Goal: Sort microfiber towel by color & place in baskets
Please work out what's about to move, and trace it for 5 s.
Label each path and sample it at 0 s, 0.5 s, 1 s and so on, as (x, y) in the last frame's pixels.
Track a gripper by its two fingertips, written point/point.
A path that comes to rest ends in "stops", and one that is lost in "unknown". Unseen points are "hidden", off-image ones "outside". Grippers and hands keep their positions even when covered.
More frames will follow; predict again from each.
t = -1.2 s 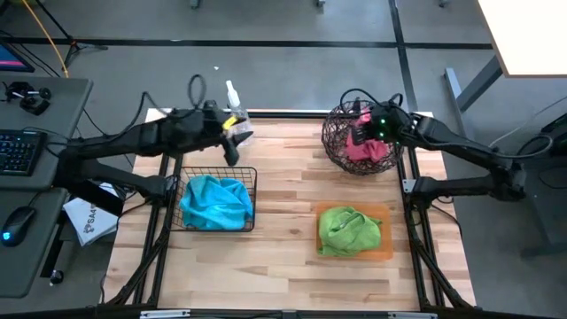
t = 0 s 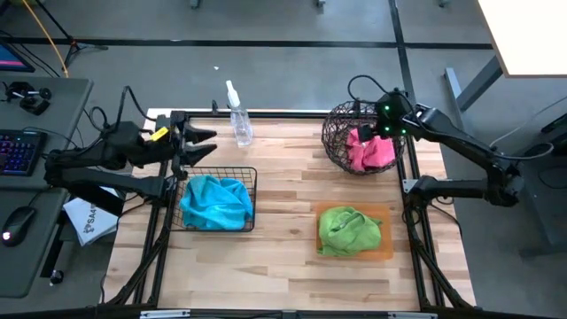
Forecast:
robot's left gripper: (217, 132)/(218, 143) (221, 155)/(221, 160) (214, 160)/(214, 160) stops
robot's right gripper: (358, 134)/(372, 132) (341, 132)/(345, 129) (351, 159)/(351, 159) (360, 182)/(360, 181) (357, 180)/(357, 180) (358, 178)/(358, 178) (357, 186)/(357, 186) stops

